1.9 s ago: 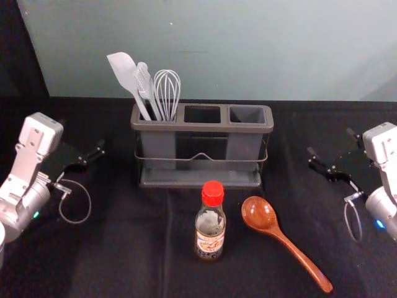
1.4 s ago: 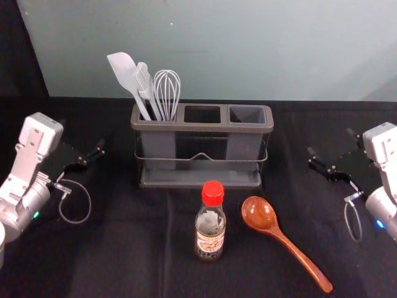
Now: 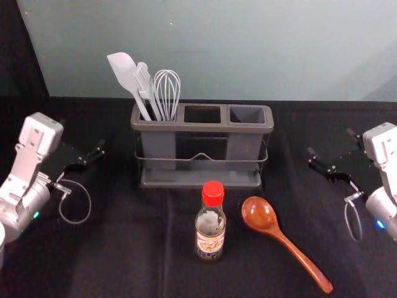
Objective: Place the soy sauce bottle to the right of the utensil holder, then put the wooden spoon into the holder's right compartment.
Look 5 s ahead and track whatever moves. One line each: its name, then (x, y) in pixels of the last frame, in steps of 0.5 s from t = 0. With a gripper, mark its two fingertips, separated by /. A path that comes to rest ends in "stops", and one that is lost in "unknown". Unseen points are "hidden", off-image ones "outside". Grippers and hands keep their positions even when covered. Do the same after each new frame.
soy sauce bottle with red cap: (211, 223) (211, 223) (211, 223) (211, 223) (211, 223) (211, 223) (211, 223) (211, 223) (215, 220) (226, 212) (288, 197)
robot's right gripper: (310, 152)/(346, 133) (320, 150)/(357, 130) (288, 189)/(314, 155) (251, 211)/(271, 174) (219, 216)/(237, 176) (202, 220)/(220, 179) (195, 218)/(212, 178) (196, 214)/(211, 181) (201, 205)/(208, 189) (212, 196)/(220, 180) (284, 176)/(294, 162)

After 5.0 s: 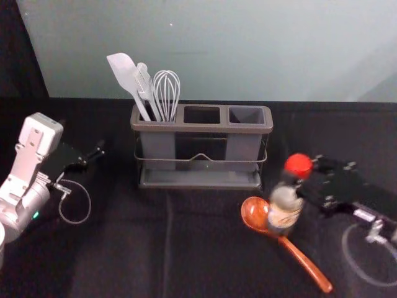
soy sauce bottle with red cap: (288, 197) (324, 165) (302, 152) (298, 150) (294, 148) (291, 146) stops
robot's right gripper: (284, 176)/(294, 162) (323, 144)/(335, 133) (300, 132)/(310, 122) (287, 126)/(297, 116) (286, 123)/(297, 114) (288, 124)/(298, 115) (281, 129)/(303, 111) (279, 132)/(306, 109) (287, 129)/(315, 106) (307, 141)/(337, 114) (294, 197)/(319, 165)

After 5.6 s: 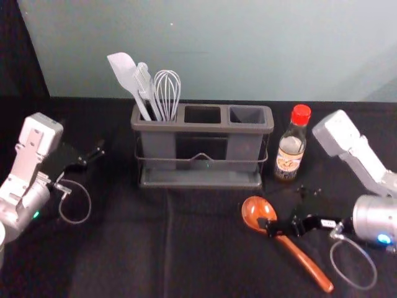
wooden spoon: (283, 240) (283, 240) (283, 240) (283, 240) (283, 240) (283, 240) (283, 239) (281, 213) (279, 186) (274, 148) (265, 101)
robot's right gripper: (261, 225)/(285, 196) (253, 228)/(277, 202) (248, 227)/(274, 203) (244, 225)/(269, 202) (241, 225)/(266, 201) (241, 226)/(265, 201) (242, 224)/(264, 202) (242, 223)/(263, 203) (237, 185)/(260, 161) (236, 124)/(264, 99) (230, 66)/(263, 43)

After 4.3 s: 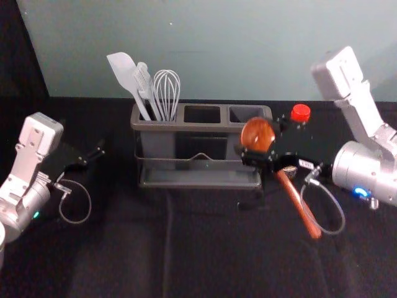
wooden spoon: (278, 171) (269, 115) (260, 81) (251, 52) (245, 44) (243, 54) (242, 65) (240, 75) (240, 86) (239, 97) (239, 106)
robot's right gripper: (238, 150)/(263, 125) (231, 87)/(262, 62) (231, 40)/(265, 19) (218, 16)/outside (215, 6)/outside (212, 14)/outside (211, 24)/(244, 6) (212, 44)/(244, 27) (212, 57)/(243, 40) (211, 73)/(241, 57) (213, 77)/(243, 61)

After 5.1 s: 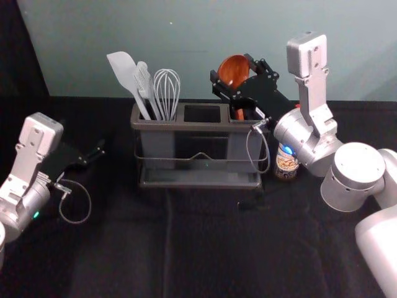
wooden spoon: (239, 106) (236, 116) stops
robot's right gripper: (213, 76)/(243, 61) (210, 78)/(246, 59) (210, 78)/(246, 59) (215, 66)/(254, 46) (231, 81)/(269, 58) (258, 131)/(294, 105) (262, 188)/(296, 161) (272, 196)/(311, 173) (294, 180)/(336, 163) stops

